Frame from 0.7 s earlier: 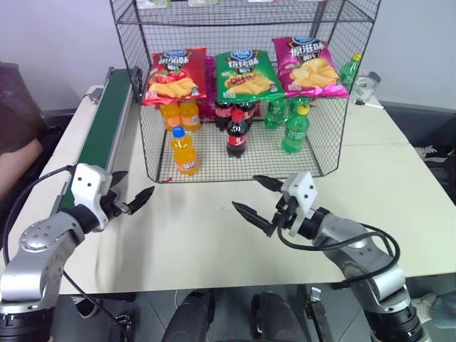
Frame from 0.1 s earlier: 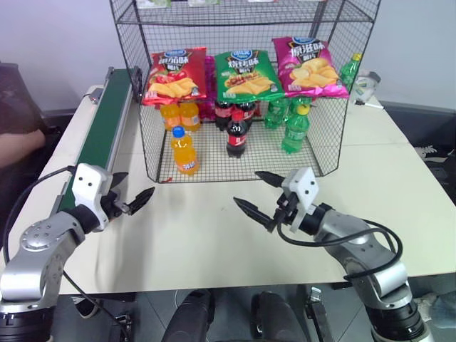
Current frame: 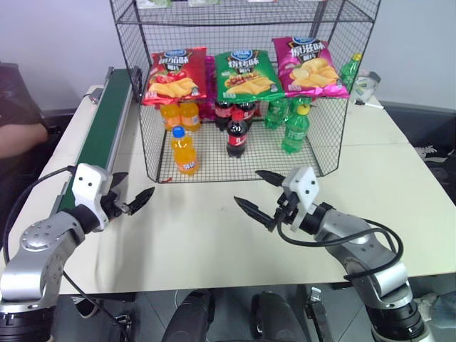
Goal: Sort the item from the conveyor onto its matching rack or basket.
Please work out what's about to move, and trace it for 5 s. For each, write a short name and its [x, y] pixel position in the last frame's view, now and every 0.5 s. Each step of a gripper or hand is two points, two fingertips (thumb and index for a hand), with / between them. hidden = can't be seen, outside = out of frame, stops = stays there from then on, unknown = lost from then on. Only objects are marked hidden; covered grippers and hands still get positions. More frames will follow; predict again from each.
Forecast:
orange soda bottle with blue cap: [185, 152] [185, 152] [179, 149] [153, 134] [113, 95] [101, 82] [92, 91] [85, 108] [76, 128] [64, 150] [56, 168]
left gripper: [129, 172]/[155, 187] [127, 174]/[153, 187] [125, 174]/[152, 187] [124, 172]/[151, 185] [119, 169]/[147, 182] [112, 166]/[142, 178] [91, 166]/[124, 172] [62, 167]/[97, 169] [58, 173]/[91, 172] [42, 170]/[81, 167] [34, 169]/[66, 162]
right gripper: [234, 197]/[255, 171] [235, 201]/[256, 176] [234, 201]/[256, 177] [227, 186]/[251, 163] [223, 179]/[248, 155] [218, 173]/[244, 149] [218, 176]/[244, 152] [222, 176]/[247, 150] [223, 178]/[248, 150] [222, 185]/[246, 157] [225, 187]/[248, 160]
person's hand: outside outside [157, 131]/[168, 131] [124, 114]/[140, 107] [81, 68]/[101, 64] [78, 59]/[95, 57] [25, 73]/[45, 62] outside outside outside outside

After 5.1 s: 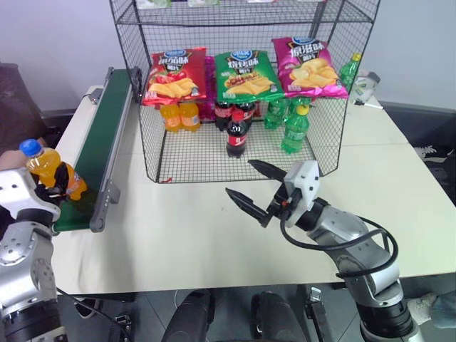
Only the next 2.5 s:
orange soda bottle with blue cap: [54, 171] [83, 147] [136, 150] [176, 150] [184, 146] [185, 147]
left gripper: [33, 169]/[63, 162] [61, 143]/[92, 140] [118, 145]/[145, 144] [161, 144]/[184, 144] [167, 140]/[192, 140] [162, 143]/[192, 142]

